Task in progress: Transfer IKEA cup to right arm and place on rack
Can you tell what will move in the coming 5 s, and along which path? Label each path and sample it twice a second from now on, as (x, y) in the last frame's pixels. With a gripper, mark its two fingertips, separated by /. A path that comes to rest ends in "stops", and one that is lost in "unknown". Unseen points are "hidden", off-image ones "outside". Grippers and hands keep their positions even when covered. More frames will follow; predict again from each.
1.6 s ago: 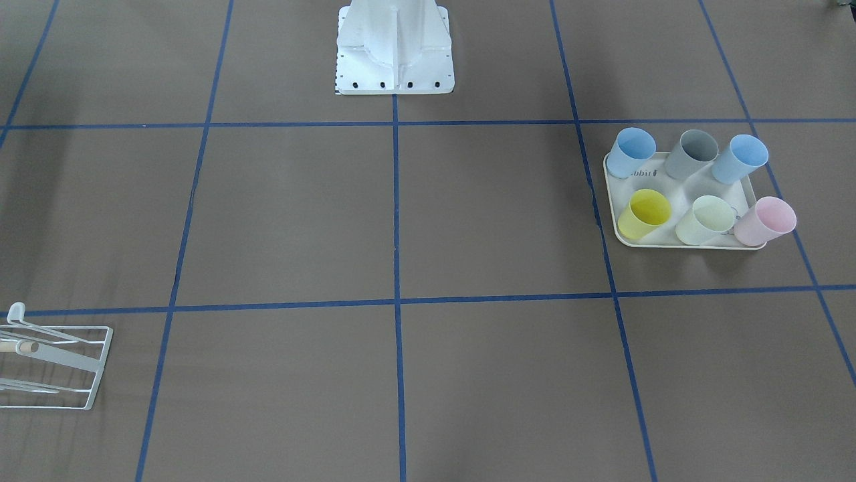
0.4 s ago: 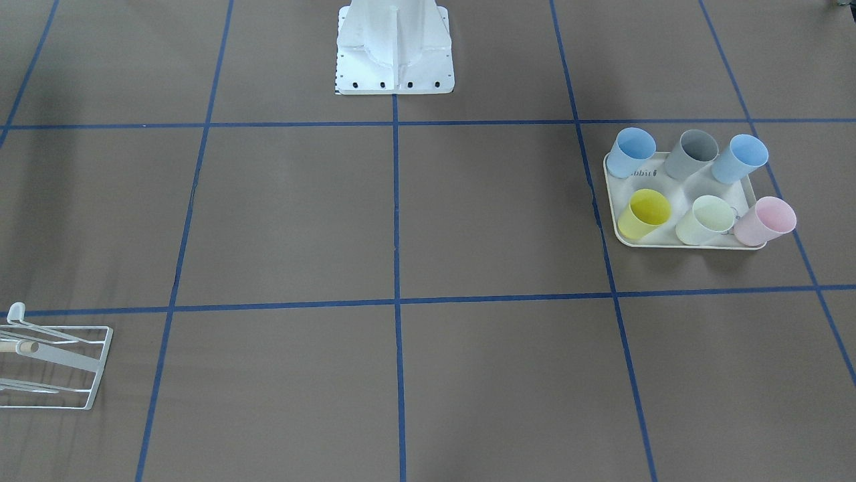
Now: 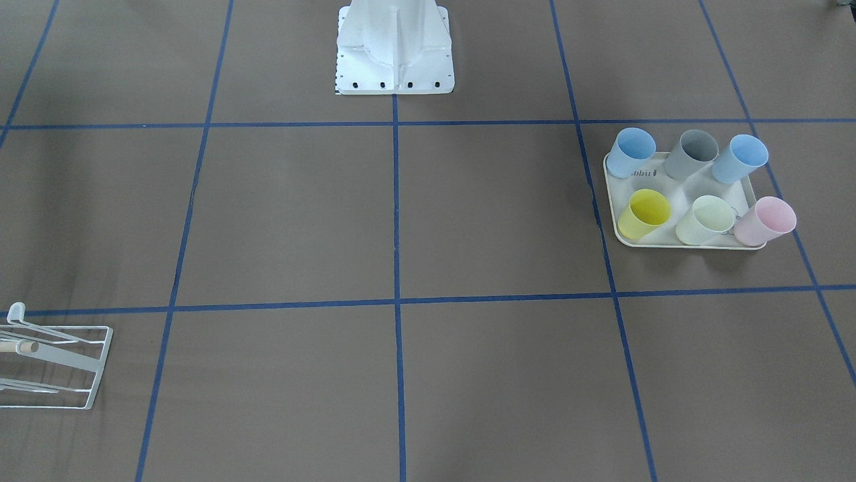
pink cup: (765, 221) (765, 221) (765, 221) (765, 221) (765, 221) (765, 221) (766, 220) (772, 218) (778, 215) (784, 196) (767, 162)
robot's left gripper: outside outside outside outside/(822, 210) (833, 241)/(784, 222) (822, 242)/(779, 225) (801, 230)/(779, 220) (790, 226)/(780, 222) (786, 220)/(786, 220) (834, 216)/(833, 215) (810, 161)/(809, 161)
robot's right gripper: outside outside outside (64, 143)/outside (82, 141)/(18, 164) (82, 141)/(18, 164) (82, 142)/(18, 164) (82, 142)/(18, 165) (93, 149)/(28, 175) (156, 176)/(99, 219) (250, 182)/(209, 228)

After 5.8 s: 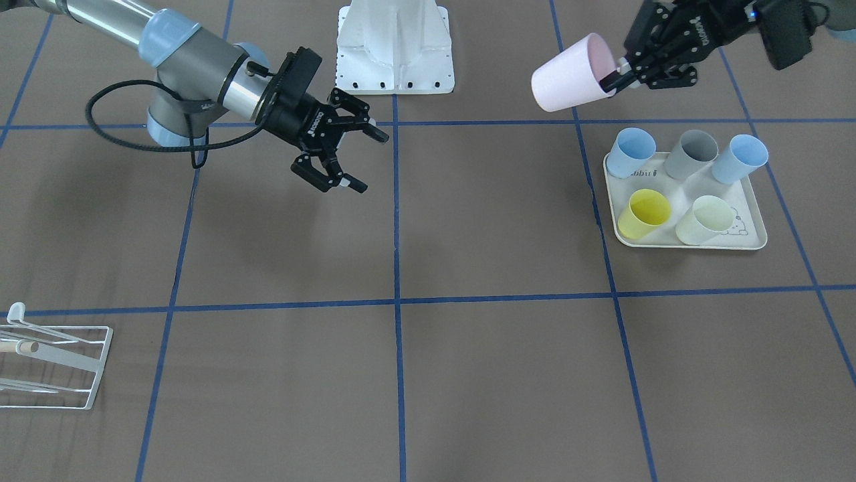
pink cup: (574, 74) (496, 89) (437, 103) (432, 112) (428, 117) (427, 117) (425, 118) (422, 120) (420, 122) (402, 138) (383, 156)
robot's left gripper: (604, 91)/(603, 90) (492, 99)/(492, 98) (463, 119)/(463, 118) (461, 128)/(460, 127) (454, 129)/(453, 129) (453, 130)/(453, 129) (453, 131)/(453, 130) (453, 131)/(453, 131) (455, 134)/(447, 126) (489, 152)/(458, 119) (601, 195)/(559, 167)
robot's right gripper: (384, 143)/(364, 188) (420, 122)/(400, 164) (428, 115)/(406, 155) (428, 112)/(406, 153) (428, 112)/(405, 152) (427, 113)/(405, 152) (427, 114)/(407, 150) (428, 116)/(410, 150) (422, 124)/(407, 152) (419, 127)/(402, 155) (387, 154)/(365, 180)

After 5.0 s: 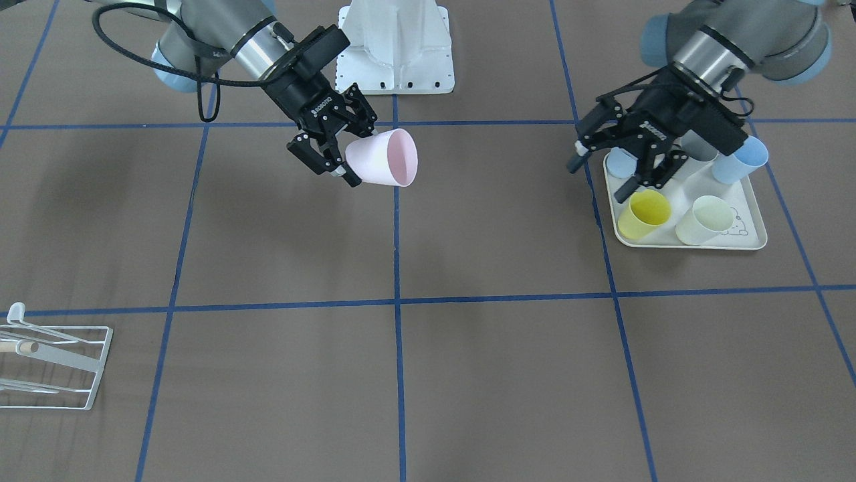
pink cup: (381, 158) (231, 212) (122, 252) hidden hidden hidden hidden hidden hidden hidden hidden
robot's left gripper: (617, 198)/(573, 169) (794, 197)/(738, 170) outside/(832, 163) stops
robot's right gripper: (381, 157)/(358, 183) (262, 206)/(228, 226) (36, 259)/outside outside outside outside outside outside outside outside outside

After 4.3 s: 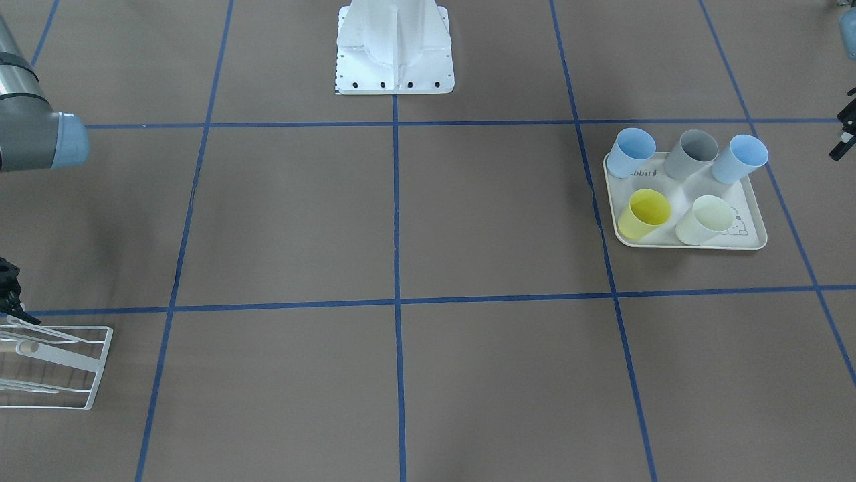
pale cream cup: (705, 220) (705, 220) (705, 220) (705, 220) (705, 220) (705, 220) (705, 220) (705, 220) (710, 219) (720, 219) (731, 218)
robot's left gripper: outside/(835, 159) outside/(835, 159) outside/(835, 159) outside/(835, 158) outside/(843, 161) (838, 204)/(782, 189) (780, 222)/(731, 209) (741, 226)/(710, 218) (735, 225)/(716, 220) (728, 222)/(725, 221) (755, 223)/(754, 222)
robot's right gripper: outside outside outside outside (68, 299)/(13, 340) (190, 229)/(132, 265) (258, 195)/(211, 233) (271, 187)/(226, 225) (274, 184)/(231, 222) (278, 183)/(236, 222) (307, 178)/(272, 217)

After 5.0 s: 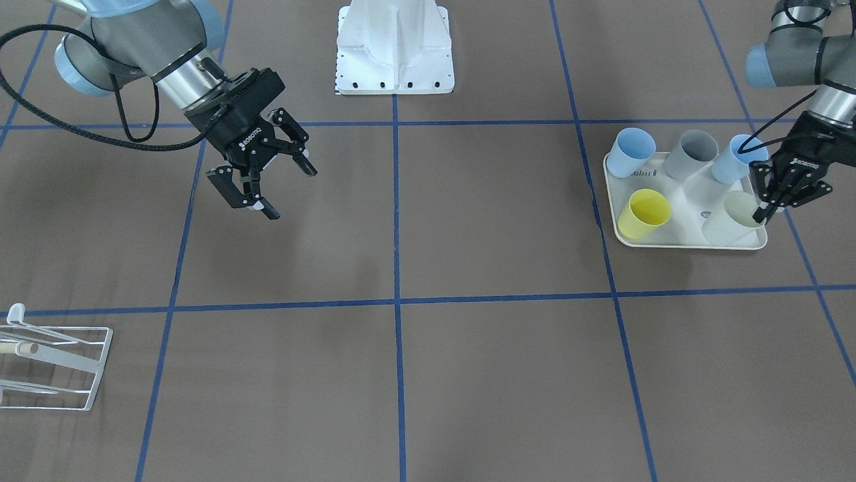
pale cream cup: (732, 218) (691, 168) (624, 137) (536, 121) (448, 104) (408, 104) (400, 113) (400, 119) (401, 125) (401, 130) (398, 136)
robot's left gripper: (759, 221)/(758, 221) (741, 180)/(740, 179) (625, 132)/(624, 131) (503, 116)/(503, 114) (452, 110)/(451, 109) (434, 121)/(433, 120) (426, 128)/(425, 126) (426, 140)/(425, 139) stops
robot's right gripper: (312, 176)/(278, 216) (347, 164)/(326, 204) (364, 146)/(349, 185) (378, 132)/(363, 171) (386, 124)/(371, 164) (388, 121)/(374, 161) (391, 118)/(377, 158) (392, 117)/(379, 157) (393, 119)/(379, 157) (395, 120)/(382, 156) (397, 124)/(386, 153)

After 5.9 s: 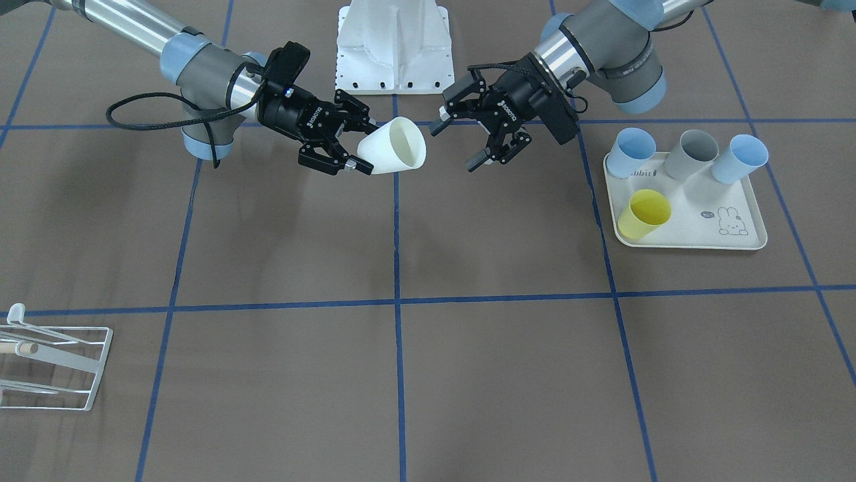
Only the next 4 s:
pale cream cup: (392, 146) (325, 187) (258, 227) (218, 252) hidden hidden hidden hidden hidden
robot's left gripper: (466, 165)/(433, 131) (558, 194)/(515, 168) (713, 192)/(658, 169) (827, 182)/(763, 160) (836, 180)/(771, 158) stops
robot's right gripper: (387, 139)/(373, 167) (359, 190)/(339, 217) (307, 221)/(279, 245) (133, 242)/(96, 265) outside outside outside outside outside

